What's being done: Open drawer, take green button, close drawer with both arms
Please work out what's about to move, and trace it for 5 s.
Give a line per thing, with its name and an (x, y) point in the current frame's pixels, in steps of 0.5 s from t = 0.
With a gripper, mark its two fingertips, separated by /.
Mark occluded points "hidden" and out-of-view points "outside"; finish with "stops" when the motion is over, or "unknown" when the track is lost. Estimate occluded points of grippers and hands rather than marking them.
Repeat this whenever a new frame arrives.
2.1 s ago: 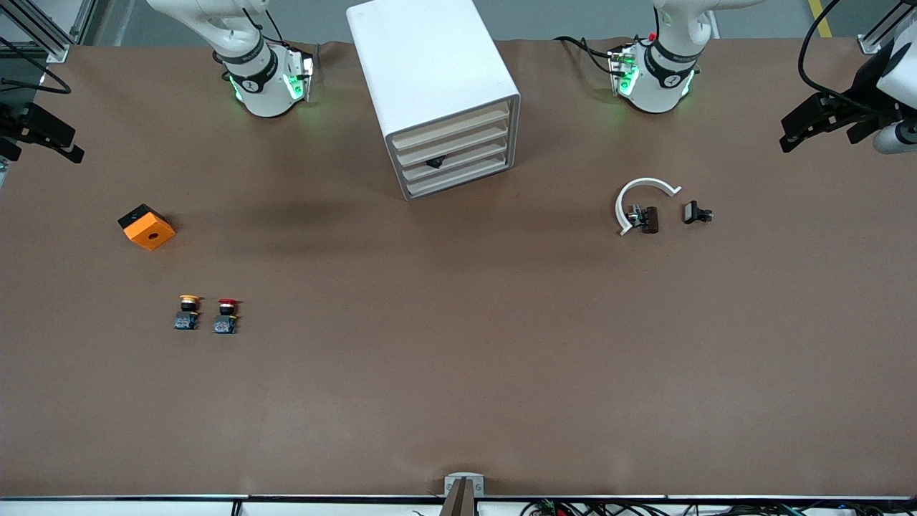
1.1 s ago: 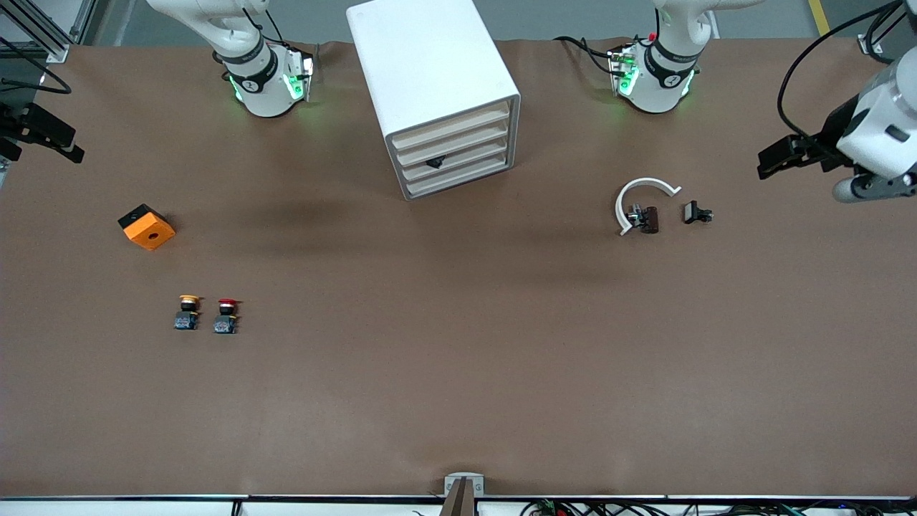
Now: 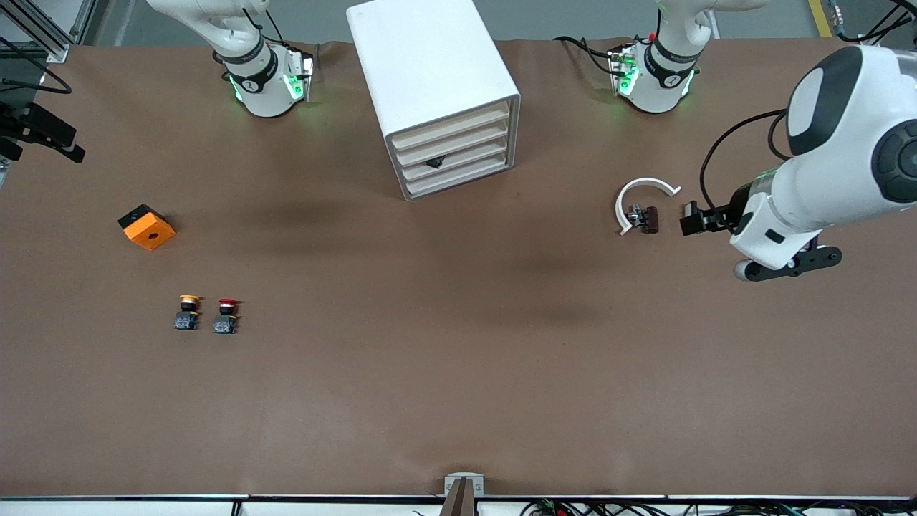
green push button: (437, 159) (437, 159) (437, 159) (437, 159) (437, 159) (437, 159) (437, 159) (437, 159) (437, 159) (441, 164) (449, 181)
robot's left gripper: (687, 228)/(738, 217) (643, 241)/(688, 223) (578, 254)/(610, 223) (521, 236)/(535, 198) (489, 214)/(492, 179) (474, 204)/(475, 173) (461, 186)/(460, 164) (458, 173)/(456, 154) (457, 162)/(457, 158) (459, 169)/(459, 165) (471, 198)/(470, 194)
robot's right gripper: (22, 155)/(80, 157) (22, 155)/(80, 157) (22, 155)/(81, 157) (23, 155)/(81, 157) (22, 155)/(80, 158) (21, 154)/(79, 158) (65, 198)/(116, 202) (83, 216)/(133, 225) (166, 204)/(212, 223) (242, 201)/(284, 222) (329, 197)/(371, 214)

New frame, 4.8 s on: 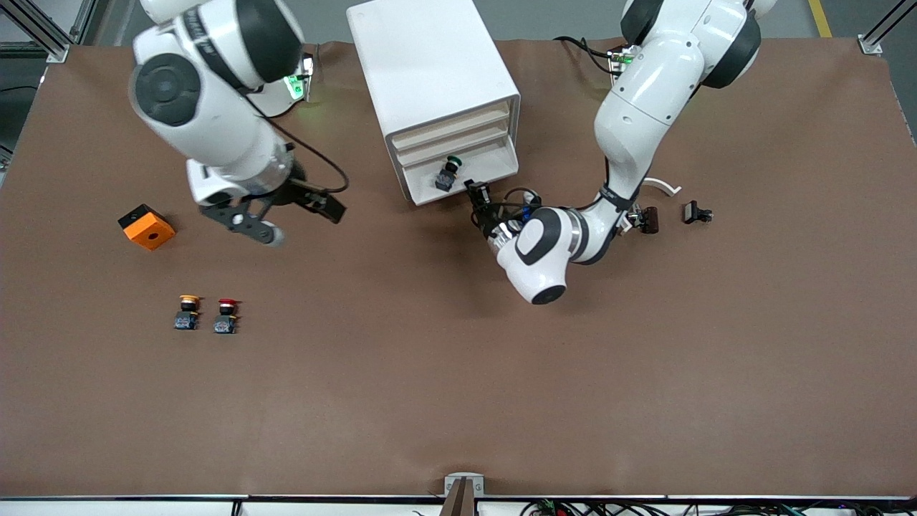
green push button: (447, 173) (451, 192) (453, 195) (453, 196) (453, 196) (453, 196) (453, 196) (453, 196) (455, 196) (458, 195) (462, 193)
white drawer: (456, 162) (461, 177) stops
robot's left gripper: (467, 185)/(466, 181) (469, 208)/(468, 203) (470, 232)/(467, 212) (490, 276)/(488, 240) (532, 310)/(533, 268) (566, 325)/(570, 278) (591, 322)/(597, 274) stops
robot's right gripper: (291, 199)/(334, 217) (377, 194)/(418, 209) (409, 188)/(447, 205) (426, 190)/(461, 207) (429, 194)/(463, 209) (431, 199)/(464, 215) (432, 198)/(465, 214) (434, 197)/(465, 212) (439, 201)/(461, 211) stops

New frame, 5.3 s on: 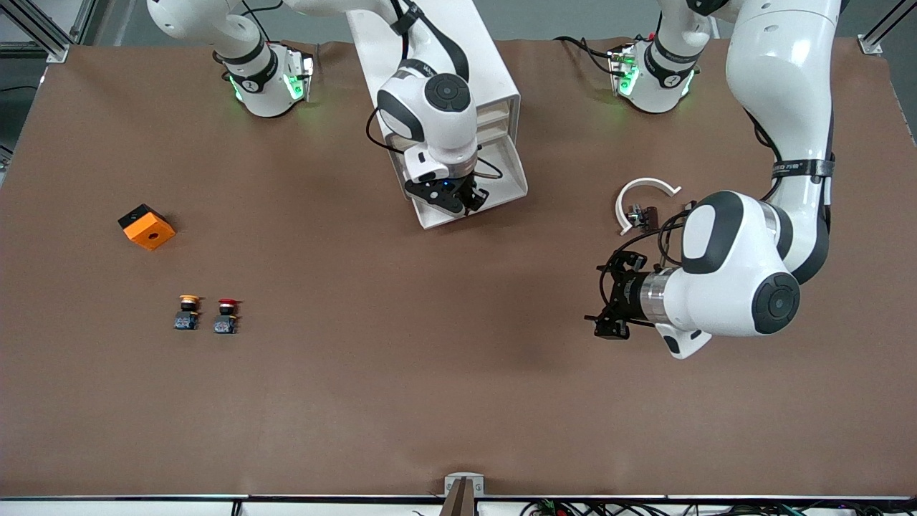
green push button: (464, 192) (440, 212) (369, 252) (307, 285) (274, 307) (266, 310) stops
white drawer: (464, 182) (464, 182) (464, 182) (464, 182) (464, 182) (460, 172) (455, 162) (451, 155) stops
robot's left gripper: (589, 316)/(599, 271) (584, 309)/(617, 282) (529, 289)/(566, 271) (499, 245)/(535, 233) (483, 229)/(518, 220) (467, 218)/(501, 211) (452, 202)/(486, 194) (442, 180)/(475, 171) (441, 177)/(474, 168) (456, 230)/(489, 216) (530, 295)/(568, 280)
robot's right gripper: (450, 205)/(466, 211) (439, 215)/(455, 223) (359, 266)/(376, 272) (270, 303)/(288, 307) (263, 323)/(280, 325) (256, 322)/(272, 325) (250, 322)/(266, 325) (241, 320)/(269, 326) (229, 317)/(266, 324) (174, 299)/(218, 303) (105, 279)/(159, 284)

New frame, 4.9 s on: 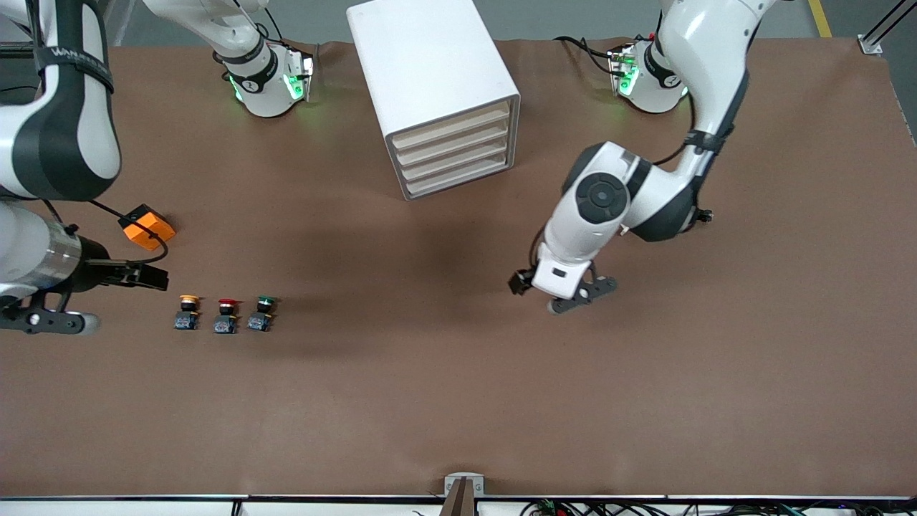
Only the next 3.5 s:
robot's left gripper: (520, 291)/(557, 275) (626, 316)/(664, 291) (696, 289)/(741, 267) (761, 205)/(819, 192) (777, 170)/(841, 167) (766, 153)/(827, 151) stops
robot's right gripper: (111, 280)/(164, 285) (85, 272)/(141, 278) (24, 230)/(84, 232) (6, 187)/(68, 188) (28, 169)/(86, 173) (30, 169)/(88, 173) (24, 167)/(83, 169) (20, 165)/(79, 167)

